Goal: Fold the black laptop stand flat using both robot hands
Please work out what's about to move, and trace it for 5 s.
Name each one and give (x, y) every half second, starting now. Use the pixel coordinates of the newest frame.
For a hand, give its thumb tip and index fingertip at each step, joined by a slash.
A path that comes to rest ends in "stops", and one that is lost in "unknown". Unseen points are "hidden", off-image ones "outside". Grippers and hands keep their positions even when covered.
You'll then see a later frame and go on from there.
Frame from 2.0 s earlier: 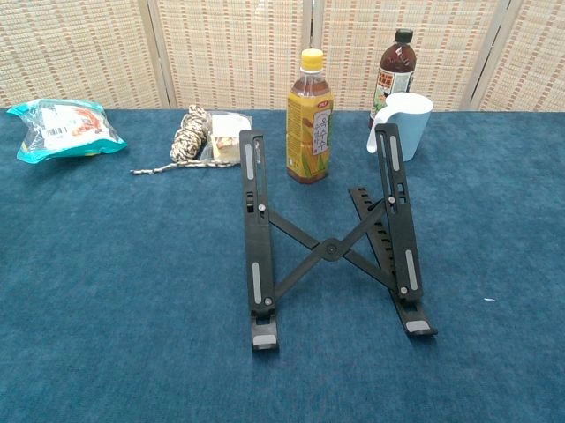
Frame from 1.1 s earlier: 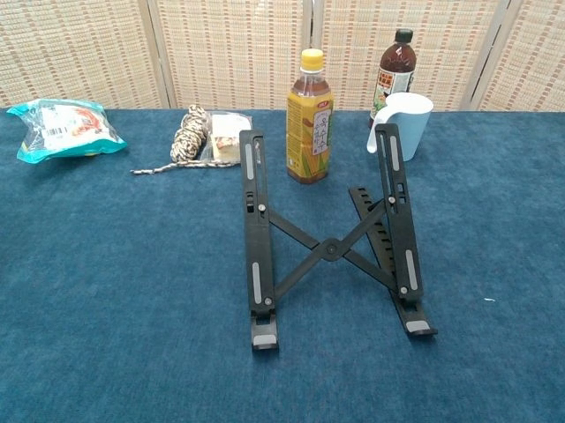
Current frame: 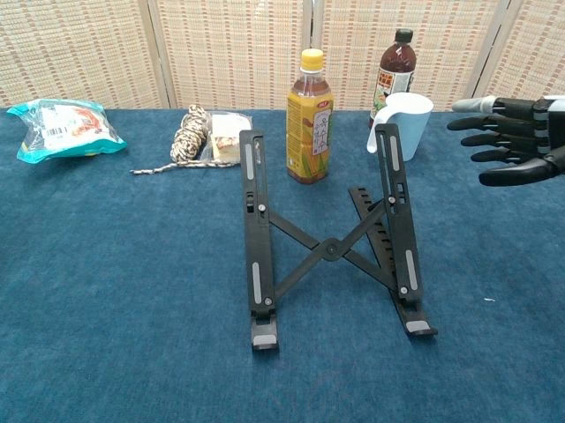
black laptop stand: (333, 237) (333, 237) (314, 241) (311, 243) (322, 254) (328, 263) stops
right robot hand: (481, 178)/(454, 107) (411, 168)/(398, 113) (378, 162)/(365, 112) (450, 171)/(393, 93) (545, 191)/(433, 97) (563, 208)/(453, 106) (563, 190)/(460, 88) (521, 219)/(415, 111) (466, 250)/(379, 153) (461, 275)/(376, 187) (466, 274)/(380, 196)

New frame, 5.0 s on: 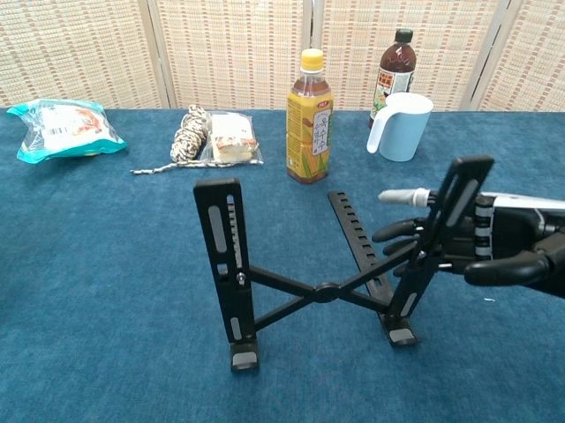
left robot hand: outside (1, 249)/(58, 168) (87, 309)/(145, 250) (137, 336)/(195, 277) (177, 353)/(236, 287) (186, 358)/(245, 288) (179, 362)/(235, 294) (178, 372)/(234, 303) (176, 363)/(232, 296) (144, 299)/(193, 241) (86, 211)/(129, 152)
right robot hand: (466, 274)/(380, 196) (521, 135)/(420, 60) (563, 115)/(445, 33) (563, 127)/(452, 45) (563, 137)/(458, 54) (563, 143)/(460, 57) (563, 145)/(460, 60) (563, 148)/(461, 63) (563, 150)/(463, 60) (538, 172)/(447, 74) (488, 211)/(408, 110)

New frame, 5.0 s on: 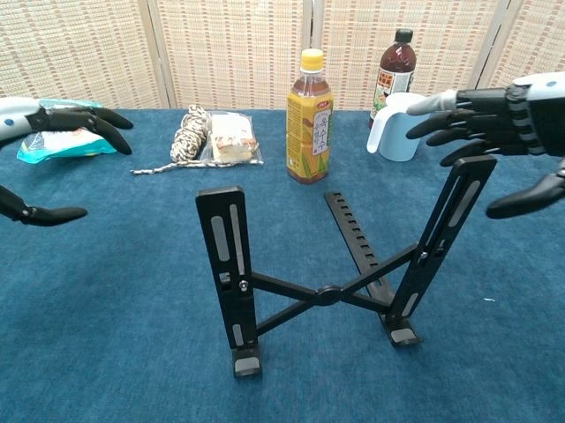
black laptop stand: (334, 268) (321, 256) (308, 271) (308, 276) (308, 276) (300, 276) (275, 271) (275, 271) (274, 270) (271, 269) (265, 265)
left robot hand: (86, 211)/(129, 152) (44, 176)/(84, 115) (53, 173)/(93, 118) (89, 191)/(131, 144) (124, 207)/(166, 160) (114, 209)/(155, 162) (123, 213)/(162, 169) (155, 228)/(194, 183) (171, 234)/(211, 183) (184, 238)/(223, 188) (192, 234)/(231, 189)
right robot hand: (488, 211)/(408, 110) (393, 185)/(356, 89) (407, 132)/(373, 1) (455, 228)/(366, 122) (435, 282)/(340, 204) (390, 288)/(298, 219) (362, 293)/(266, 228) (362, 290)/(266, 227) (360, 291)/(262, 231) (356, 292)/(258, 231) (347, 290)/(250, 229)

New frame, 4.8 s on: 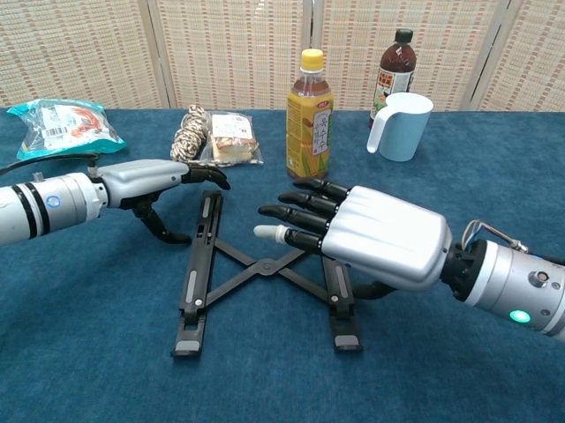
black laptop stand: (267, 269) (261, 259) (255, 249) (251, 246) (246, 251) stops
left robot hand: (190, 239)/(229, 189) (195, 227)/(234, 189) (196, 227)/(236, 187) (197, 235)/(239, 187) (199, 242)/(240, 188) (162, 219)/(198, 164) (126, 196)/(158, 139) (99, 184)/(128, 125) (91, 185)/(119, 126) (90, 187)/(118, 128) (92, 189)/(120, 131)
right robot hand: (353, 292)/(255, 231) (339, 289)/(241, 225) (323, 283)/(226, 217) (307, 277)/(210, 208) (290, 274)/(192, 202) (299, 283)/(197, 204) (304, 284)/(192, 228) (299, 286)/(183, 255) (293, 288)/(182, 263) (288, 286)/(182, 261) (273, 278)/(191, 260)

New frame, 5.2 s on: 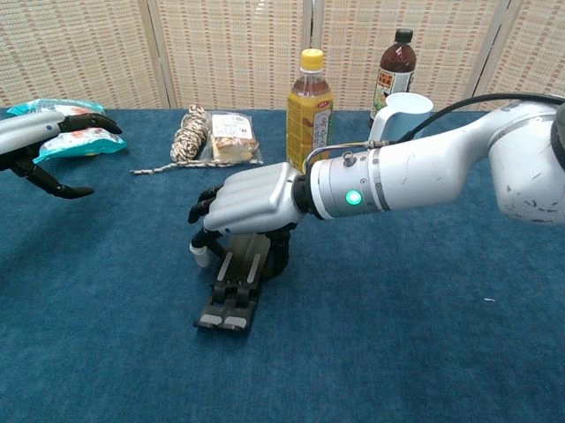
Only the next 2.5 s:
black laptop stand: (245, 249) (237, 256) stops
left robot hand: (93, 190)/(121, 132) (94, 190)/(123, 131) (64, 183)/(93, 117) (29, 176)/(56, 106) outside outside
right robot hand: (264, 274)/(204, 263) (259, 269)/(161, 231) (346, 217)/(266, 132) (438, 189)/(376, 81) outside outside

